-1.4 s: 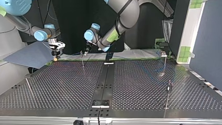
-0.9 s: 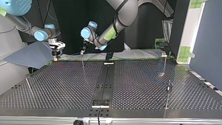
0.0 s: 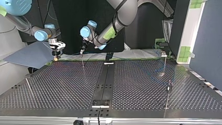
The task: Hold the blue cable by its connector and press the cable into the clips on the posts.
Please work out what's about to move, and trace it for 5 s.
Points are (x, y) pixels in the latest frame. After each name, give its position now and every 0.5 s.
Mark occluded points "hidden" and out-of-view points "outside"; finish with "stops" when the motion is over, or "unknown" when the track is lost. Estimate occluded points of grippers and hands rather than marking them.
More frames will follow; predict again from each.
blue cable: (134, 63) (134, 63) (134, 63) (134, 63) (134, 63) (134, 63) (134, 63) (134, 63) (134, 65) (133, 66) (132, 67)
robot's left gripper: (83, 52) (81, 50) (80, 51) (87, 51) (91, 48) (94, 46) (95, 45) (96, 44) (100, 42) (107, 40) (113, 36)
robot's right gripper: (58, 58) (58, 58) (58, 58) (59, 58) (60, 58) (60, 58) (61, 58) (62, 59) (57, 62) (56, 65) (56, 67)

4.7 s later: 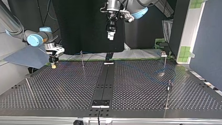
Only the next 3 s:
robot's left gripper: (111, 38) (114, 35) stops

